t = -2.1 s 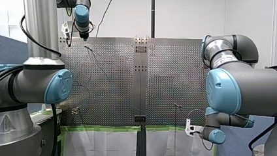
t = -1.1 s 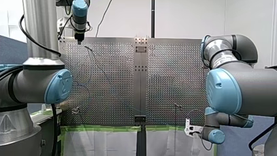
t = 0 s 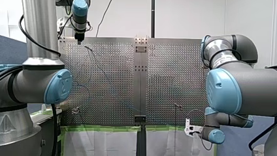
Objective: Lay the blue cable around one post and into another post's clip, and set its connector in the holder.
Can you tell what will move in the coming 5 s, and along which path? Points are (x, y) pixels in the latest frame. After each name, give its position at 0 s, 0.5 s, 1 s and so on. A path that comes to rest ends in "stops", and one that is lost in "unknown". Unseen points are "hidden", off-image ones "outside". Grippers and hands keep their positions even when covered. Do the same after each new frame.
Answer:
robot's left gripper: (80, 40) (80, 40) (84, 37) (95, 51) (101, 67) (112, 84) (123, 93) (132, 102) (138, 111) (147, 116) (150, 109)
robot's right gripper: (191, 129) (191, 129) (191, 129) (192, 130) (192, 129) (193, 133) (196, 128) (203, 121) (203, 117) (199, 117) (198, 117)

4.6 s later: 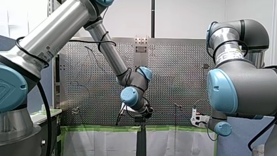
robot's left gripper: (150, 114) (149, 107) (148, 105) (148, 108) (147, 104) stops

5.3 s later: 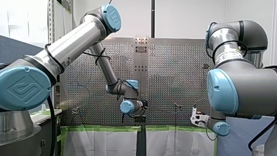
blue cable with connector: (122, 92) (122, 92) (123, 92) (126, 94) (128, 95) (130, 97) (131, 97) stops
robot's left gripper: (146, 105) (147, 105) (149, 104) (149, 111) (151, 106) (154, 111) (159, 109) (159, 107) (158, 106) stops
robot's right gripper: (199, 116) (199, 116) (200, 116) (201, 116) (206, 115) (210, 115) (210, 113) (211, 111) stops

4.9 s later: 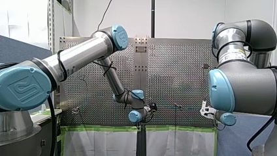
robot's left gripper: (156, 106) (156, 106) (157, 111) (156, 109) (155, 107) (155, 107) (156, 107) (159, 110) (159, 109) (161, 108) (167, 101)

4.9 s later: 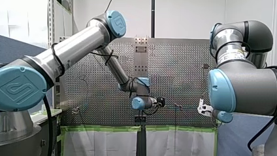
robot's left gripper: (165, 102) (174, 101) (171, 105) (168, 105) (168, 106) (168, 105) (167, 106) (166, 102) (164, 93) (157, 83) (152, 74)

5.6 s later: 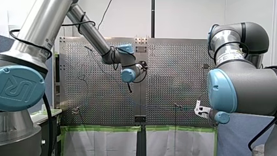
blue cable with connector: (132, 101) (132, 101) (132, 101) (132, 101) (133, 101) (134, 100) (136, 97) (140, 94) (143, 90) (147, 89) (151, 88)
robot's left gripper: (145, 65) (141, 68) (137, 77) (131, 82) (125, 90) (118, 98) (116, 101) stops
robot's right gripper: (202, 110) (203, 110) (202, 110) (201, 110) (203, 108) (201, 100) (192, 85) (181, 70) (188, 66) (198, 70) (208, 61)

